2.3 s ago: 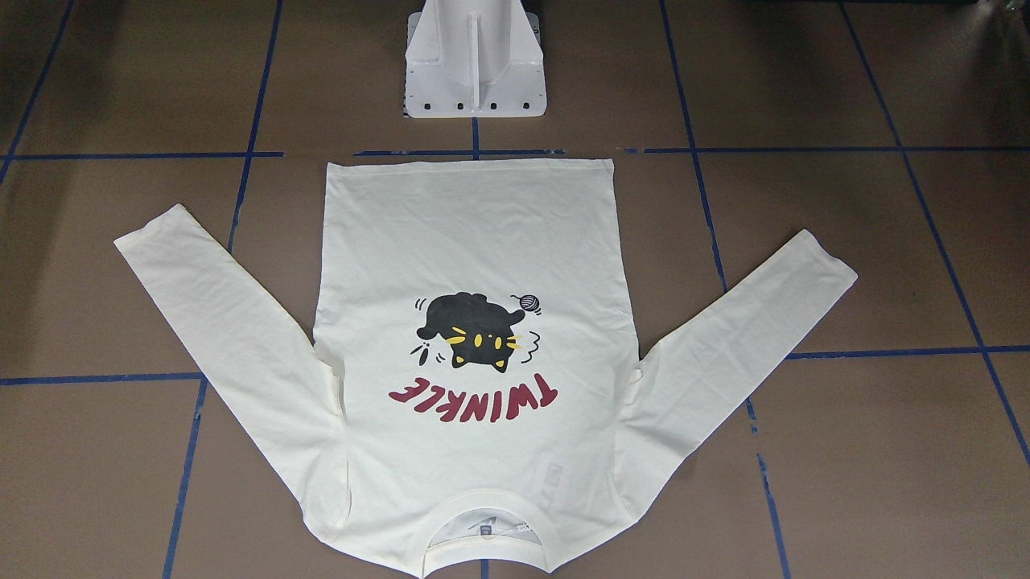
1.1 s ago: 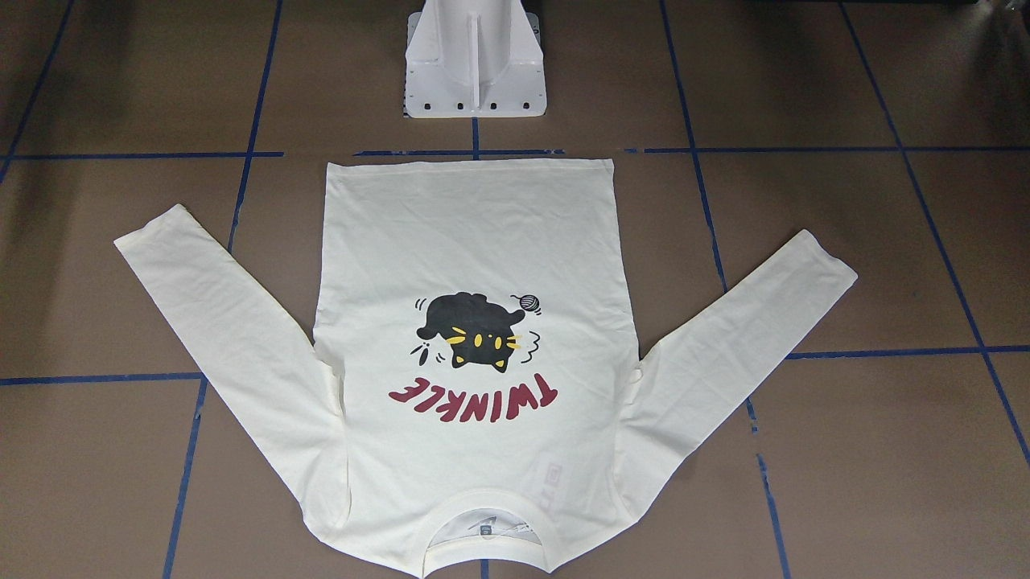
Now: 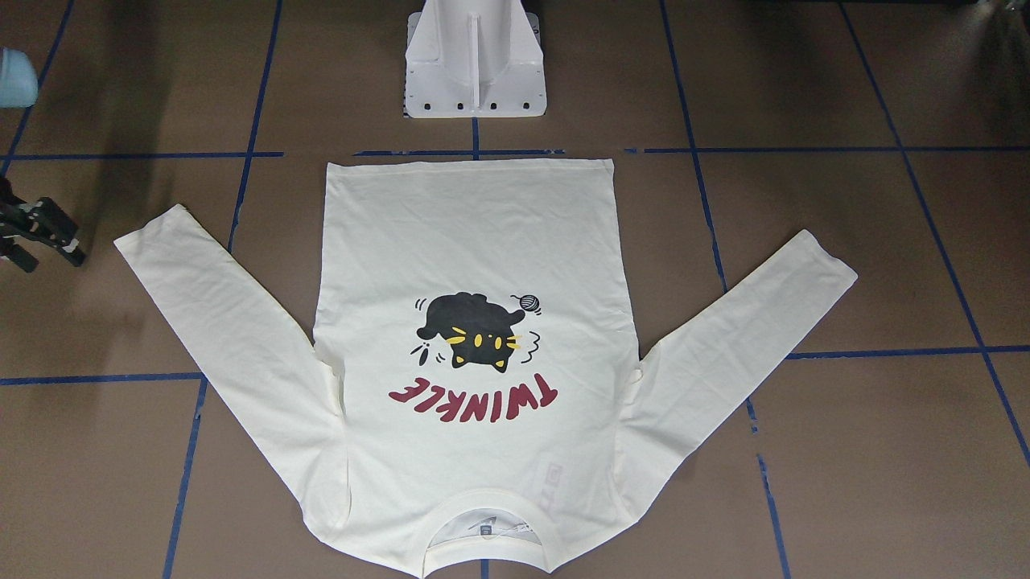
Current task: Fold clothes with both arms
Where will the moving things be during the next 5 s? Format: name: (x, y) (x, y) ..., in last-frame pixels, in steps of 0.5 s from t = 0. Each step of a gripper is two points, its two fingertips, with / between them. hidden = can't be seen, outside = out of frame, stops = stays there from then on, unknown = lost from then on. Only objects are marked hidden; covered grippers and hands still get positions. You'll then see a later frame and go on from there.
white long-sleeve shirt with cat print: (478, 368) (478, 368) (478, 368) (478, 368) (478, 368) (478, 368) (481, 368) (491, 369) (504, 370) stops
robot's right gripper: (79, 262)/(31, 269) (128, 253)/(91, 256) (136, 249)/(103, 251) (136, 246)/(108, 249) (136, 244)/(111, 246) (131, 246)/(130, 246) (141, 257)/(141, 257) (217, 303)/(216, 303) (363, 339)/(362, 339) (537, 365)/(536, 365) (611, 374)/(609, 374)

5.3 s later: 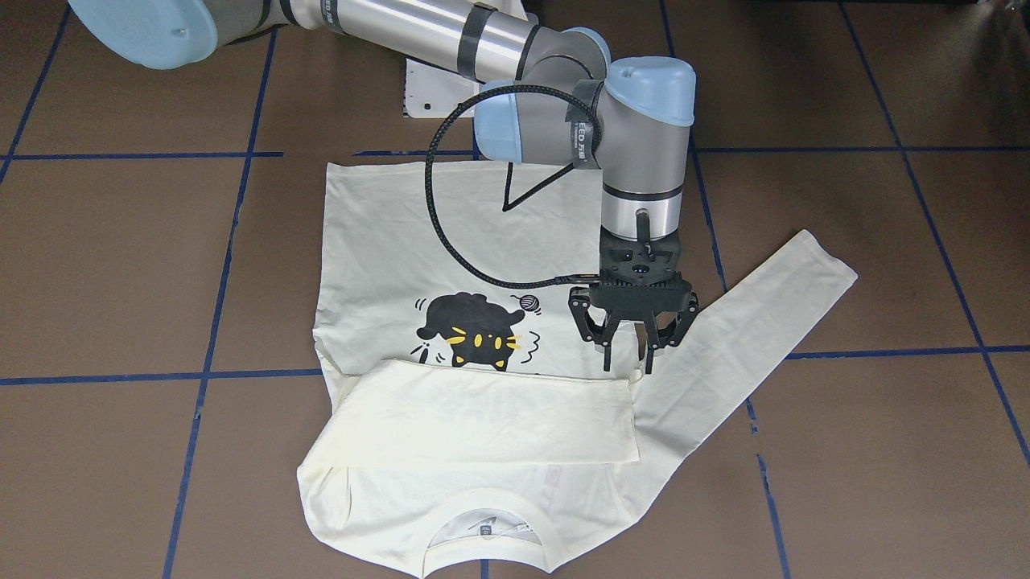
white long-sleeve shirt with cat print: (512, 370) (512, 370) (512, 370) (512, 370) (512, 370) (512, 370) (512, 370) (512, 370) (511, 371) (501, 371) (488, 369)
robot's left gripper: outside outside outside (953, 270)/(893, 234) (868, 241)/(816, 214) (834, 242)/(793, 221) (827, 248)/(792, 231) (810, 244)/(802, 240) (810, 272)/(808, 272) (767, 347)/(766, 346) (604, 408)/(602, 407)
robot's right gripper: (641, 372)/(615, 370) (631, 388)/(554, 377) (439, 406)/(356, 403) (190, 394)/(100, 407) (90, 351)/outside (81, 340)/outside stops

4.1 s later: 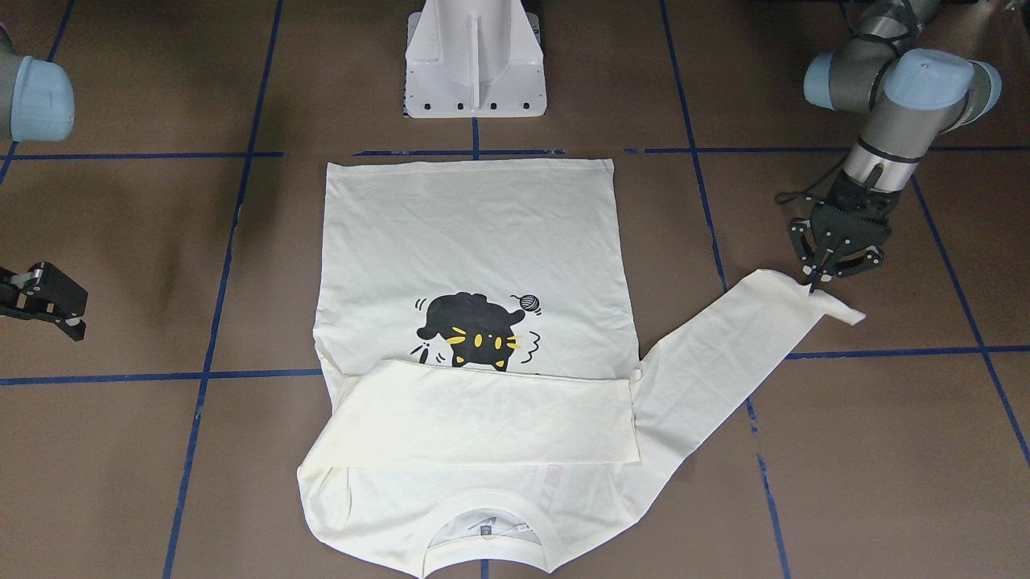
white long-sleeve shirt with cat print: (510, 372) (498, 370) (485, 369) stops
robot's left gripper: (807, 292)/(806, 292) (742, 363)/(740, 362) (539, 409)/(537, 409) (404, 352)/(402, 352) (374, 335)/(371, 334) (370, 330)/(316, 312) (484, 367)/(417, 334) (737, 435)/(664, 387) (856, 451)/(775, 398) stops
robot's right gripper: (80, 335)/outside (79, 335)/outside (78, 336)/outside (75, 337)/outside (75, 338)/outside (81, 340)/outside (184, 336)/(105, 354) (322, 346)/(249, 358) (410, 349)/(342, 358) (430, 356)/(371, 367) (395, 363)/(343, 381)

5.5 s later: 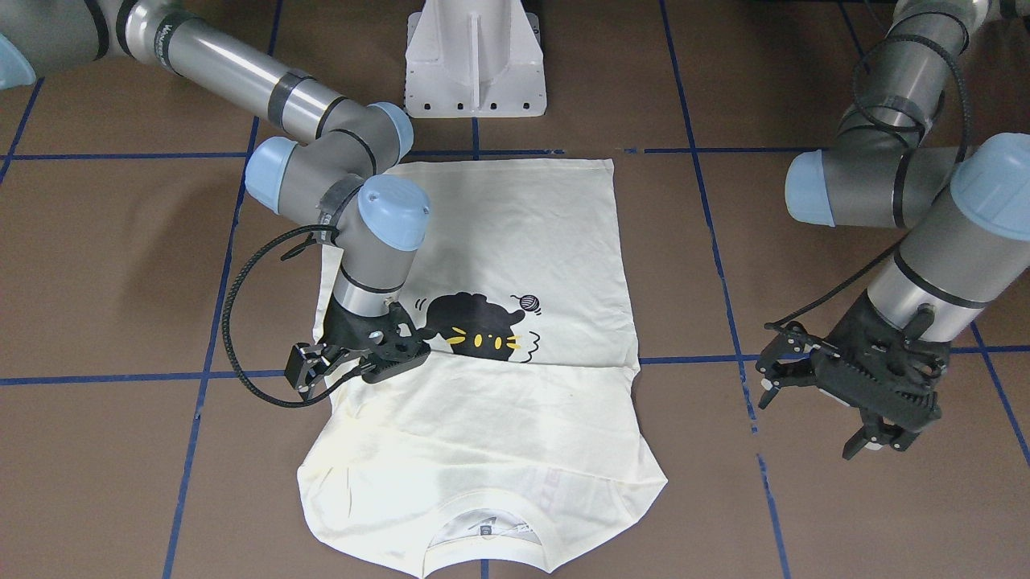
robot's left gripper: (842, 453)/(765, 406) (820, 447)/(744, 401) (768, 386)/(699, 352) (696, 263)/(639, 241) (636, 204)/(599, 198) (623, 182)/(597, 180) (620, 173)/(596, 171) (615, 170)/(596, 169) (611, 170)/(598, 169) stops
robot's right gripper: (358, 378)/(306, 398) (287, 387)/(226, 410) (304, 340)/(233, 361) (311, 250)/(247, 256) (326, 195)/(275, 195) (331, 182)/(286, 178) (330, 180)/(285, 175) stops

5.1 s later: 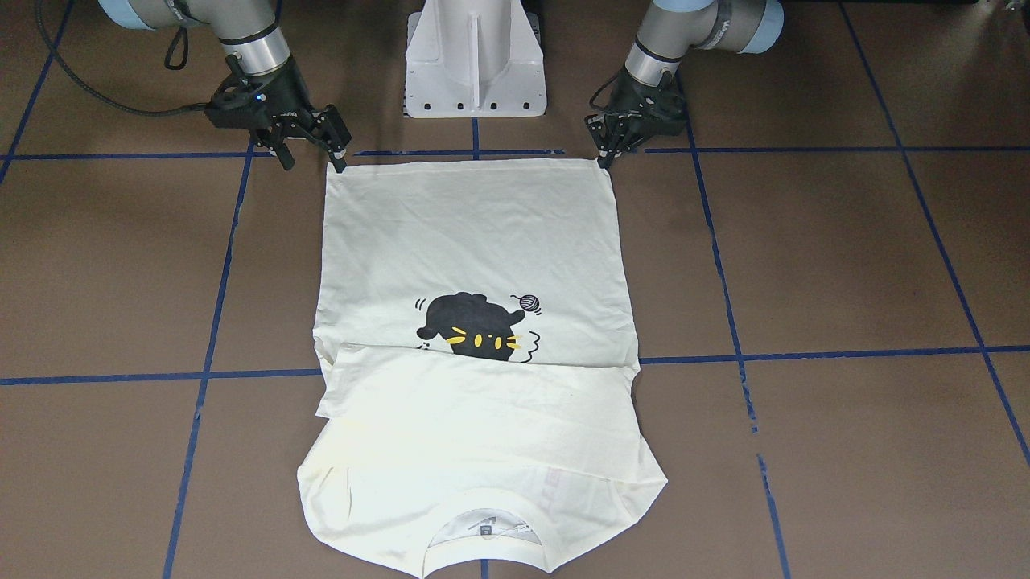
white long-sleeve shirt with cat print: (478, 368) (478, 368) (478, 368) (478, 368) (477, 338) (475, 287) (474, 235) (476, 247) (479, 273) (480, 294) (481, 315)
robot's left gripper: (602, 168)/(601, 168) (602, 171)/(601, 171) (603, 173)/(602, 173) (603, 173)/(602, 173) (603, 173)/(602, 173) (602, 132)/(601, 132) (617, 22)/(616, 22) (614, 69)/(613, 69) (640, 196)/(639, 196) (647, 304)/(646, 304) (657, 361)/(656, 361)
robot's right gripper: (341, 172)/(294, 170) (349, 166)/(313, 163) (343, 169)/(318, 165) (342, 171)/(321, 168) (339, 171)/(338, 171) (328, 142)/(327, 142) (299, 41)/(298, 41) (321, 87)/(320, 87) (309, 202)/(308, 202) (320, 297)/(319, 296) (319, 354)/(318, 353)

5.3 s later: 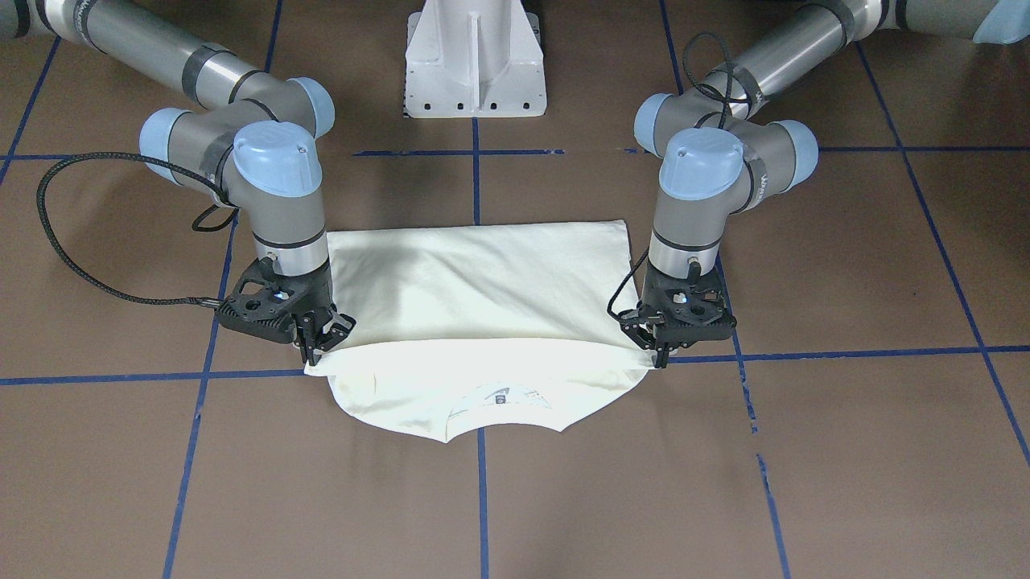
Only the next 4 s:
white long-sleeve shirt with cat print: (481, 326) (483, 326) (484, 326) (484, 326) (484, 326) (484, 326) (487, 327) (509, 346) (551, 384)
robot's left gripper: (659, 365)/(658, 365) (668, 338)/(634, 334) (667, 257)/(615, 245) (634, 230)/(608, 226) (629, 229)/(606, 225) (624, 228)/(605, 225) (617, 228)/(616, 228) (679, 285)/(678, 285) (732, 442)/(731, 442)
robot's right gripper: (315, 362)/(313, 361) (322, 371)/(287, 364) (329, 371)/(265, 362) stops

